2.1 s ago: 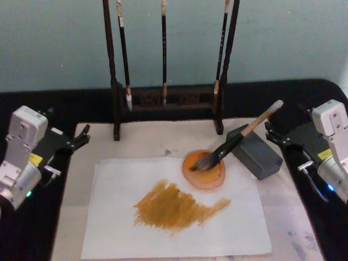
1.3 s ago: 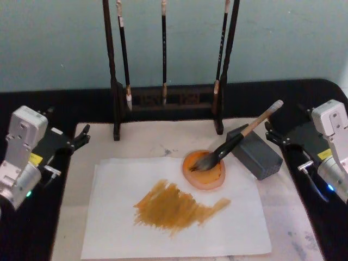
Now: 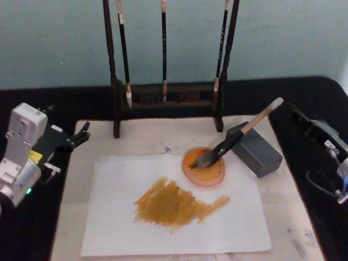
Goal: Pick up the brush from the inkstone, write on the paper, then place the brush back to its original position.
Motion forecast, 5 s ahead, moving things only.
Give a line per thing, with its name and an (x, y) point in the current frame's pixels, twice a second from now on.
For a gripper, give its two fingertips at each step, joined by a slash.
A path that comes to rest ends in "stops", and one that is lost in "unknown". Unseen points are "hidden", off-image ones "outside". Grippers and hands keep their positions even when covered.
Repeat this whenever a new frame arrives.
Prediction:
large calligraphy brush: (233, 141) (233, 141) (233, 141) (233, 141) (233, 141) (233, 141) (232, 135) (232, 119) (225, 117) (216, 129) (207, 147)
robot's right gripper: (290, 105)/(312, 114) (288, 103)/(295, 124) (264, 96)/(273, 115) (261, 94)/(271, 113) (263, 98)/(269, 110) (267, 103)/(268, 106) (266, 102)/(267, 105) (268, 77)/(269, 81) (248, 60)/(251, 62) (224, 72)/(228, 70) (200, 103)/(204, 100)

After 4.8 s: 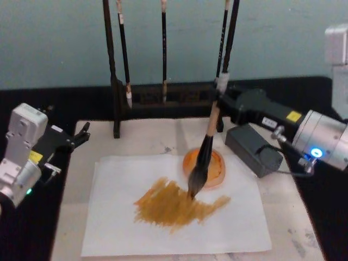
large calligraphy brush: (208, 138) (205, 159) (211, 168) (221, 162) (214, 164) (207, 167) (208, 163) (214, 155) (204, 138) (196, 119) (196, 116)
robot's right gripper: (210, 89)/(214, 86) (193, 119)/(197, 115) (211, 121)/(216, 117) (222, 108)/(227, 104) (200, 107)/(204, 103) (197, 116)/(201, 113) (215, 113)/(219, 110) (228, 104)/(233, 101) (203, 90)/(208, 86) (196, 71)/(201, 68) (197, 71)/(201, 68)

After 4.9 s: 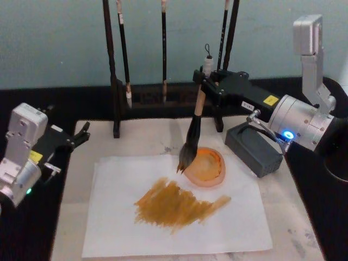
large calligraphy brush: (196, 118) (197, 107) (204, 98) (228, 110) (234, 131) (233, 146) (230, 144) (230, 139) stops
robot's right gripper: (197, 71)/(201, 68) (197, 71)/(201, 68) (226, 35)/(230, 35) (264, 59)/(266, 62) (273, 91)/(274, 95) (267, 107)/(269, 111) (262, 107)/(264, 111) (262, 104)/(264, 108) (260, 104)/(262, 108) stops

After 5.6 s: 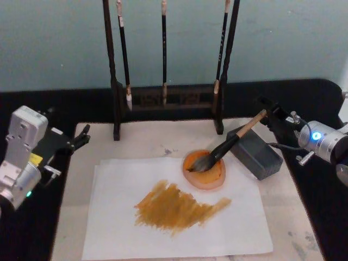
robot's right gripper: (255, 97)/(266, 116) (254, 96)/(267, 118) (282, 100)/(296, 122) (262, 92)/(295, 91) (242, 126)/(276, 116) (245, 123)/(280, 114) stops

